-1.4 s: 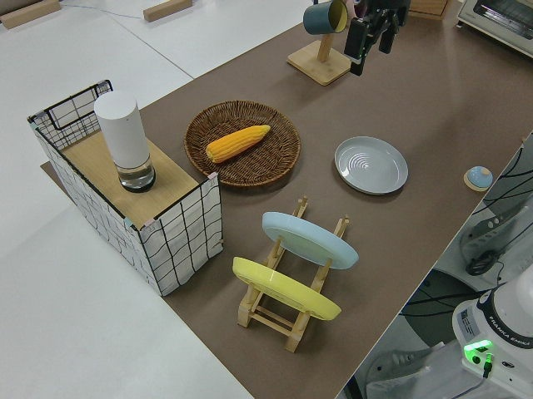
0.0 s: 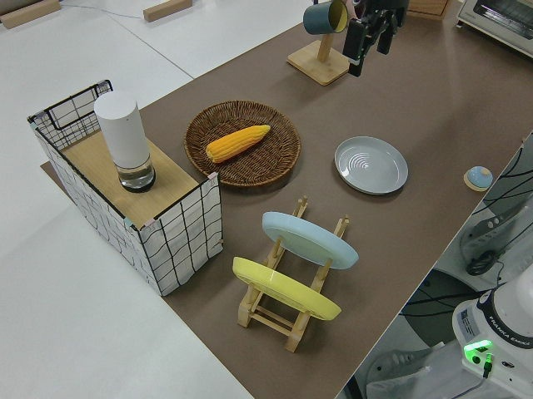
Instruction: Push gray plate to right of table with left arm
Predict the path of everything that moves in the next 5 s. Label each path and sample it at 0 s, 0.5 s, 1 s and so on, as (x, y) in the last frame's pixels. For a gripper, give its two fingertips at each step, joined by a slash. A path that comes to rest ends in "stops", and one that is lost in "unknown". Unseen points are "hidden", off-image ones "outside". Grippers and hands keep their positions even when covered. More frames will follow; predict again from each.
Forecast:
gray plate: (371, 165) (371, 165) (371, 165) (371, 165) (371, 165) (371, 165) (371, 165) (370, 163) (370, 160) (374, 151) (389, 139)
black robot gripper: (354, 75)/(383, 52) (336, 102)/(363, 80) (330, 134)/(354, 110) (333, 161)/(354, 136) (337, 181)/(357, 156) (342, 195)/(358, 173) (346, 200)/(358, 184) (352, 194)/(359, 184) (357, 187)/(361, 182) (365, 177)/(368, 173) (382, 164)/(385, 161)

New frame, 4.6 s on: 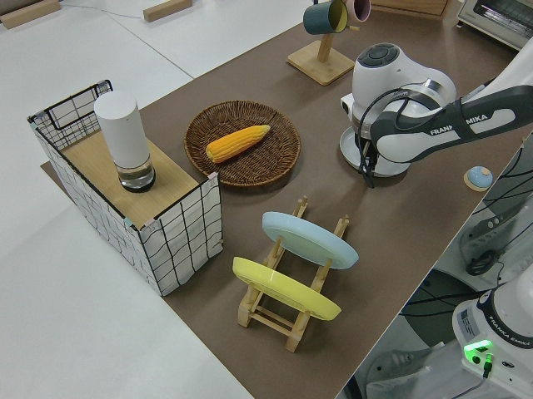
gray plate: (375, 149) (393, 137) (411, 125) (428, 113) (437, 104) (442, 98) (447, 92) stops
black robot gripper: (366, 175)/(370, 171) (386, 162)/(389, 158) (406, 149)/(409, 145) (424, 136)/(428, 132) (433, 126)/(436, 123) (437, 120)/(440, 118) (441, 115)/(444, 113) (430, 106)/(433, 103) (417, 96)/(420, 92) (390, 83)/(399, 71) (357, 70)/(376, 46)

